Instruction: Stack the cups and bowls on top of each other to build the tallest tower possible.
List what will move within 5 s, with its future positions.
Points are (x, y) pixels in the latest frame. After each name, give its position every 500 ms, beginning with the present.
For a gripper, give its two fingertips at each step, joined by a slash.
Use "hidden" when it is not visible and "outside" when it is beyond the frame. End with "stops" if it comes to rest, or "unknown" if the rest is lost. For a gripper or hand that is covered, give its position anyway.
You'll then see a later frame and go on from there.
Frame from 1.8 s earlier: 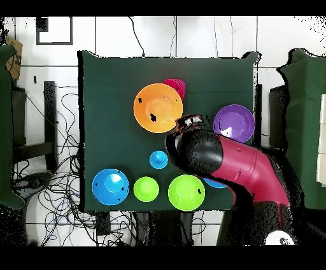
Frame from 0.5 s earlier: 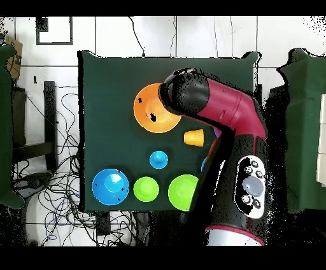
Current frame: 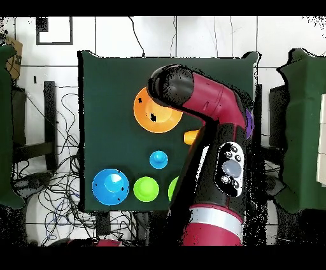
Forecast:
gripper: (177, 80)/(177, 80) (175, 81)/(175, 81) (175, 82)/(175, 82) (172, 84)/(172, 84) (168, 86)/(168, 86) (168, 92)/(168, 92) (167, 99)/(167, 99) (164, 102)/(164, 102) (155, 100)/(155, 100) (159, 97)/(159, 97) (170, 98)/(170, 98)

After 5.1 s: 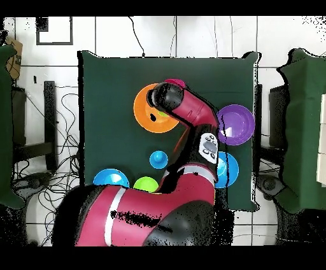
small green cup: (164, 107) (168, 107) (168, 107) (169, 108) (169, 111) (165, 113) (160, 113) (158, 112) (157, 112) (156, 111) hidden
gripper: (169, 98)/(169, 98) (171, 98)/(171, 98) (169, 98)/(169, 98) (172, 98)/(172, 98) (171, 101)/(171, 101) (166, 103)/(166, 103) (160, 103)/(160, 103) stops

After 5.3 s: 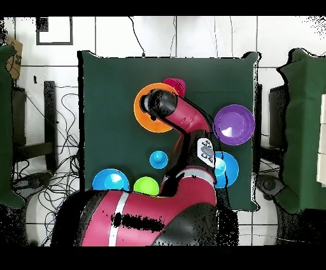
gripper: (160, 100)/(160, 105) (161, 100)/(162, 110) (164, 102)/(165, 112) (163, 102)/(164, 113) (164, 103)/(165, 115) (183, 104)/(183, 119) (217, 119)/(216, 133) (224, 142)/(226, 157) (218, 149)/(222, 163) (222, 151)/(226, 165) (252, 157)/(254, 171)

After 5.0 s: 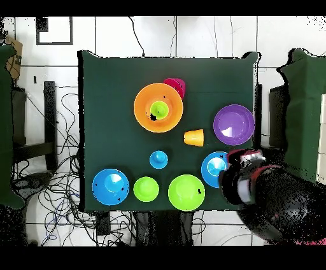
gripper: (245, 156)/(247, 170) (280, 161)/(280, 175) (292, 160)/(292, 173) (291, 161)/(292, 174) (291, 159)/(292, 171) (283, 158)/(284, 170) (268, 156)/(270, 167) (257, 155)/(260, 165) (240, 150)/(244, 159) (230, 153)/(234, 162) (225, 157)/(230, 166)

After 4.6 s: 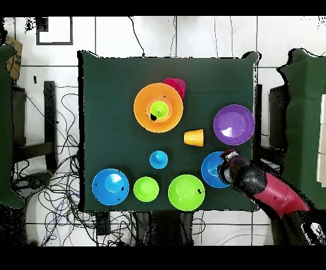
blue bowl: (220, 170) (220, 170) (220, 170) (220, 170) (221, 169) (215, 170) (222, 166) (225, 161) stops
gripper: (228, 154)/(233, 163) (222, 159)/(226, 167) (211, 158)/(216, 167) (201, 159)/(206, 167) (196, 161)/(200, 169) (193, 165)/(197, 172) (200, 165)/(204, 173) (213, 161)/(217, 170) (213, 157)/(217, 165) (207, 145)/(213, 152) (204, 137)/(213, 141)

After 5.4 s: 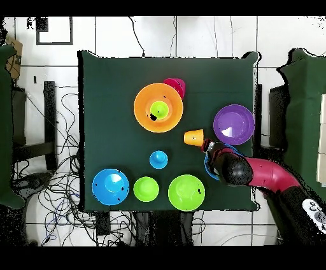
blue bowl: (223, 163) (223, 162) (223, 162) (222, 160) (210, 155) stops
small orange cup: (194, 138) (194, 138) (194, 138) (194, 138) (193, 131) (193, 120) (192, 113) (191, 108) (191, 105) stops
gripper: (207, 139)/(215, 142) (212, 147)/(220, 152) (218, 153)/(224, 159) (210, 152)/(216, 159) (200, 151)/(205, 157) (199, 157)/(205, 164) (209, 163)/(214, 170) (202, 158)/(208, 165) (189, 152)/(196, 159) (185, 151)/(192, 158) (185, 153)/(191, 160)

